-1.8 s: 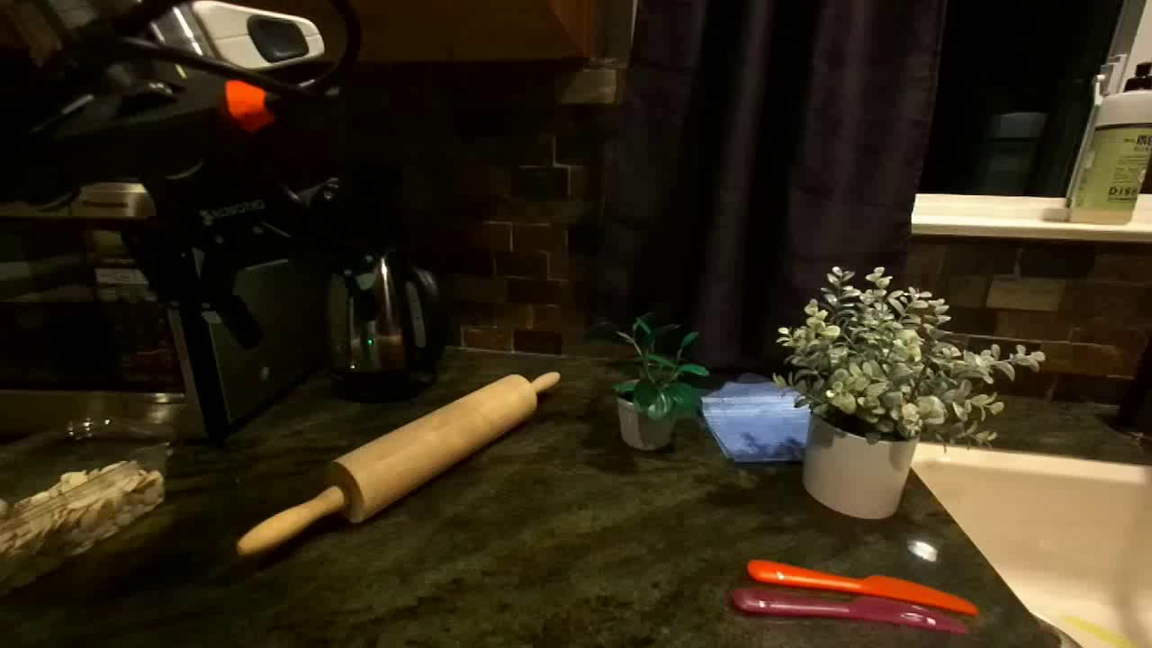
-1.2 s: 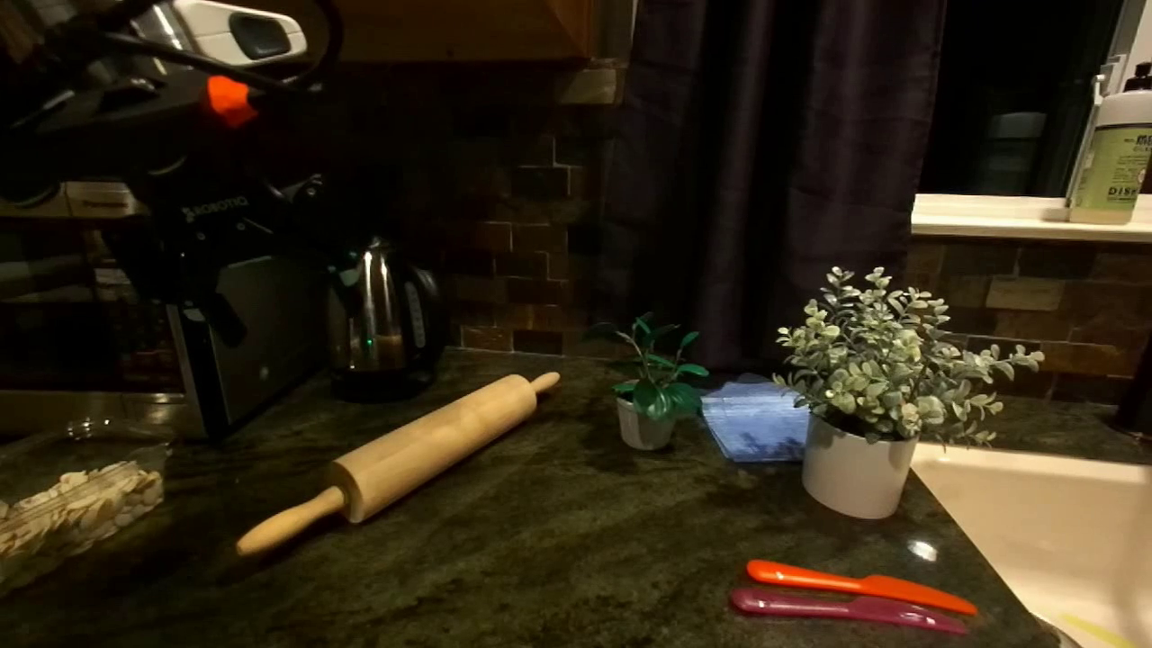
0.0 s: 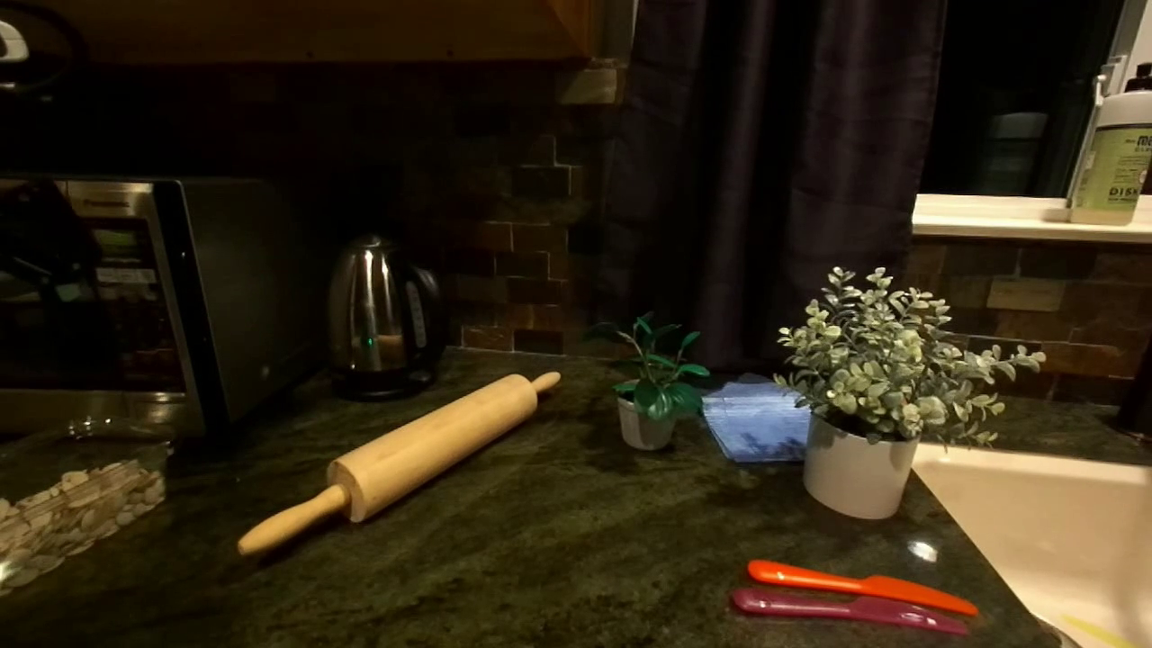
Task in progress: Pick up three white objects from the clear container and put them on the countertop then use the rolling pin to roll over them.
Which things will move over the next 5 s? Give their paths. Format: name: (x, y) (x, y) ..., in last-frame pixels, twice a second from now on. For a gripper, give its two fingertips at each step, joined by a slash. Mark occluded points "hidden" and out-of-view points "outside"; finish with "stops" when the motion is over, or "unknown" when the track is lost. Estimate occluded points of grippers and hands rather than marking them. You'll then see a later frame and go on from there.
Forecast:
white pumpkin seed: (54, 493) (54, 493) (54, 493) (54, 493) (47, 477) (38, 457) (80, 419) (189, 388) (235, 389) (270, 400) (343, 429)
white pumpkin seed: (63, 490) (63, 490) (63, 490) (63, 490) (55, 474) (44, 454) (86, 417) (196, 386) (242, 387) (277, 399) (349, 427)
white pumpkin seed: (74, 481) (74, 481) (74, 481) (74, 481) (64, 468) (52, 452) (93, 419) (202, 390) (248, 392) (282, 404) (355, 432)
gripper: (75, 329)/outside (29, 382)/outside (39, 444)/outside (57, 474)/outside (32, 507)/outside (30, 490)/(8, 497) (87, 403)/(67, 408) (229, 379)/(211, 382) (251, 383)/(234, 385) (318, 389)/(303, 390) (427, 411)/(415, 411)

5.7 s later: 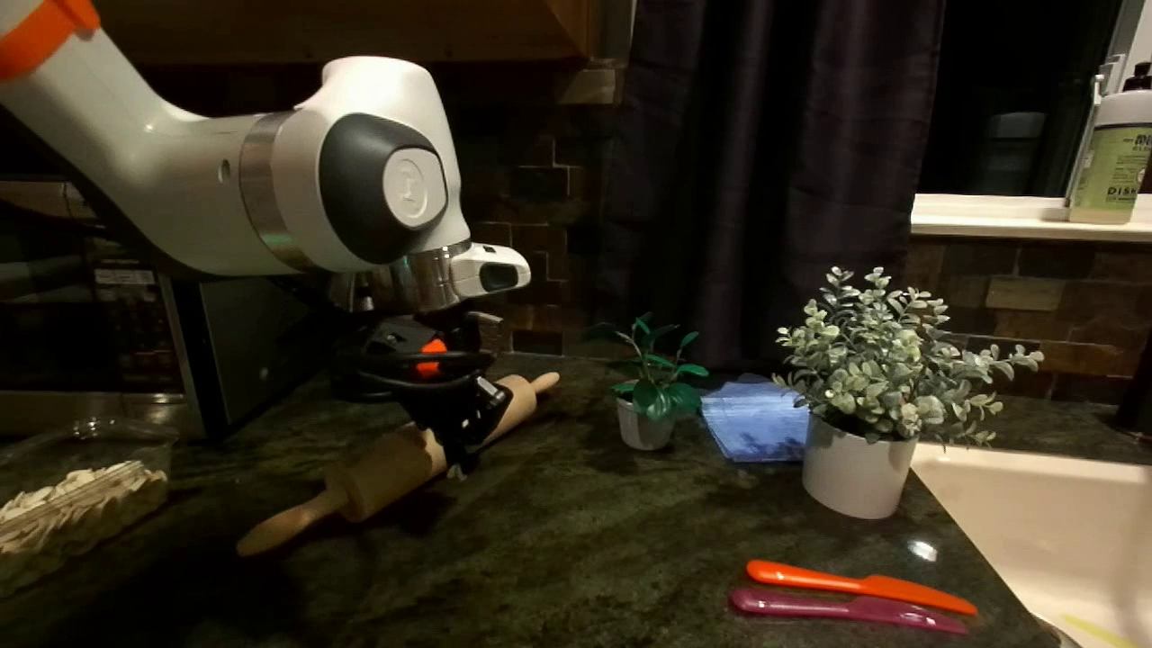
wooden rolling pin: (427, 450) (427, 450) (427, 450) (427, 450) (427, 450) (427, 450) (427, 450) (428, 450) (433, 451) (439, 452) (465, 457)
white pumpkin seed: (450, 472) (442, 495) (441, 497) (441, 497) (441, 497) (441, 497) (441, 497) (441, 497) (441, 497) (442, 497) (455, 504)
white pumpkin seed: (455, 470) (459, 502) (459, 504) stops
white pumpkin seed: (461, 473) (474, 505) (475, 508) stops
gripper: (471, 469)/(461, 466) (497, 480)/(451, 465) (484, 457)/(421, 440) (358, 485)/(294, 463) (295, 526)/(234, 494) (314, 500)/(257, 468) (318, 525)/(263, 494) (305, 546)/(281, 534) (304, 546)/(286, 537) (318, 548)/(301, 538) (347, 554)/(332, 540)

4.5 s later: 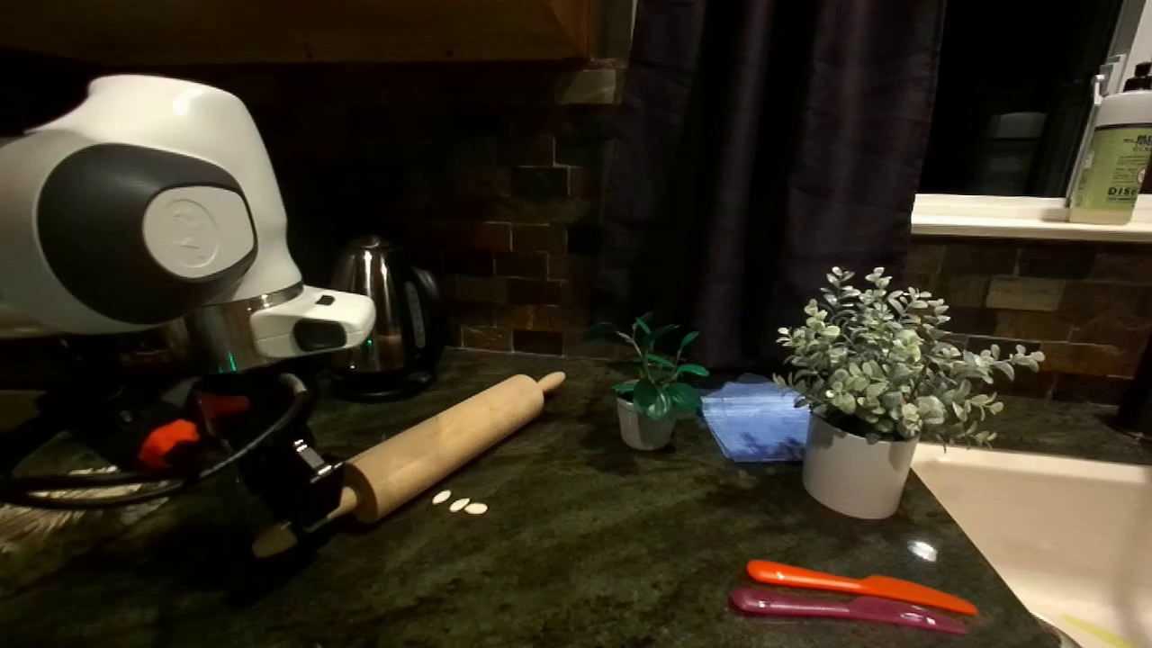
wooden rolling pin: (437, 452) (464, 456) (490, 461) (498, 469) (493, 483) (489, 484) (445, 477) (409, 496) (432, 502) (452, 509) (457, 511)
white pumpkin seed: (441, 497) (454, 504) (468, 511) (475, 518) (472, 535) stops
white pumpkin seed: (459, 504) (466, 509) (473, 513) (483, 521) (491, 529) stops
white pumpkin seed: (475, 508) (482, 509) (490, 511) (497, 513) (506, 518) (506, 518) (506, 518) (506, 518) (506, 518) (509, 520) (511, 527)
small green plant in grey pot: (650, 391) (650, 391) (650, 391) (653, 393) (668, 403) (671, 405) (671, 405) (671, 405) (671, 405) (671, 405) (686, 408)
gripper: (316, 548)/(299, 538) (347, 553)/(332, 540) (353, 556)/(340, 540) (354, 564)/(343, 547) (338, 587)/(328, 568) (331, 588)/(321, 569) (290, 588)/(277, 571) (232, 625)/(220, 608) (255, 628)/(245, 609) (259, 627)/(254, 604) (254, 621)/(252, 596)

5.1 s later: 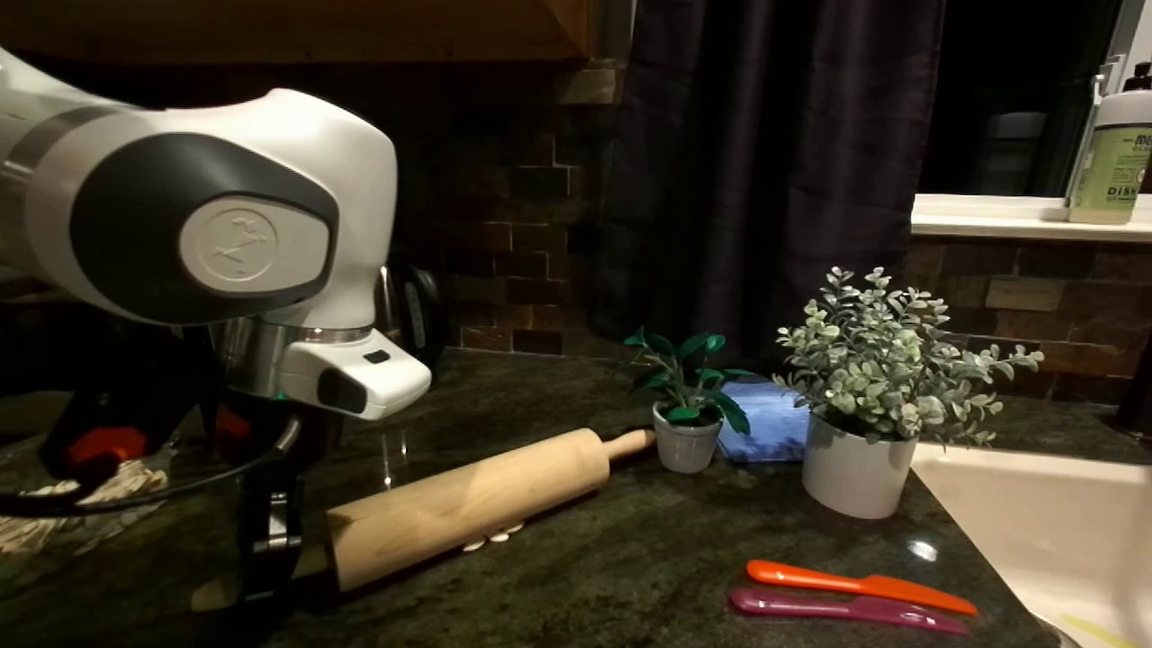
wooden rolling pin: (457, 511) (454, 515) (458, 520) (460, 523) (431, 510) (422, 504) (450, 520) (476, 537) (482, 544) (463, 532) (436, 513)
white pumpkin seed: (473, 544) (472, 549) (471, 557) (468, 567) (468, 569) (468, 569) (468, 569) (472, 582) (473, 592) stops
white pumpkin seed: (497, 536) (495, 541) (495, 552) (493, 563) (493, 565) (493, 565) (493, 565) (500, 578) (502, 590) stops
white pumpkin seed: (511, 527) (510, 532) (512, 545) (513, 557) (513, 560) (513, 560) (513, 560) (520, 574) (523, 586) stops
gripper: (253, 620)/(252, 595) (239, 615)/(241, 589) (236, 607)/(243, 581) (236, 594)/(248, 567) (209, 587)/(217, 560) (200, 589)/(206, 561) (227, 595)/(236, 569) (248, 599)/(261, 573) (249, 600)/(266, 574) (249, 591)/(262, 566) (226, 590)/(234, 565)

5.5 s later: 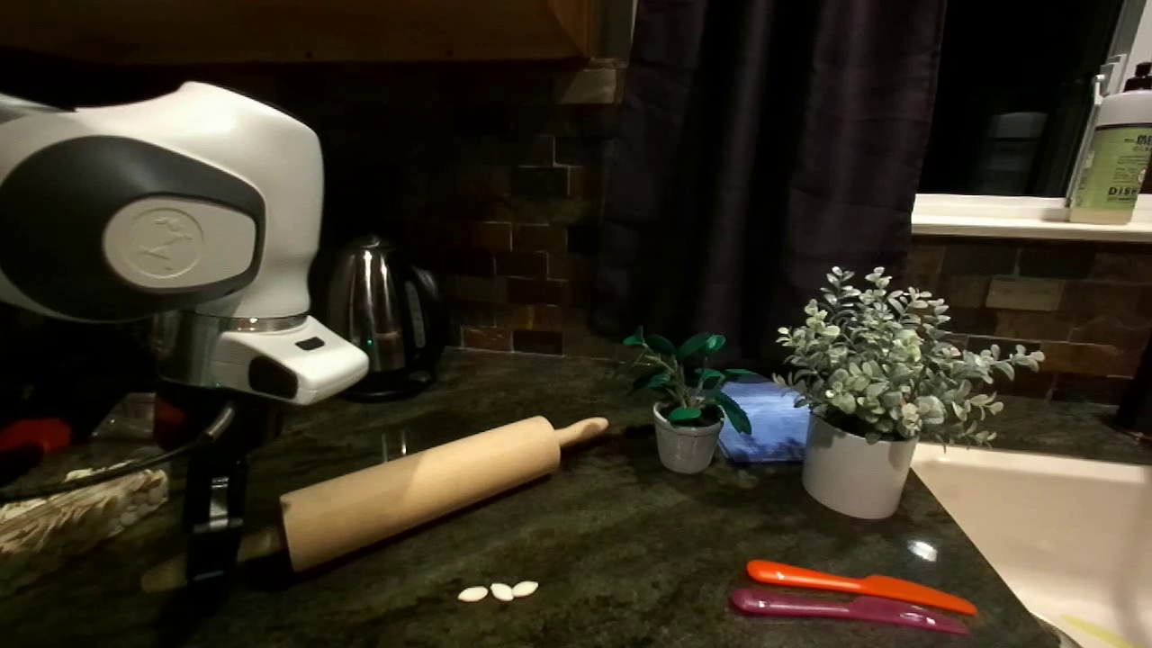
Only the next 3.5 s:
wooden rolling pin: (410, 495) (390, 491) (383, 491) (383, 491) (382, 491) (375, 488) (360, 482) (341, 469)
gripper: (205, 598)/(204, 575) (200, 617)/(189, 598) (211, 626)/(195, 612) (215, 630)/(198, 615) (240, 618)/(197, 584) (288, 487)/(232, 468) (289, 398)/(248, 378) (287, 382)/(255, 359)

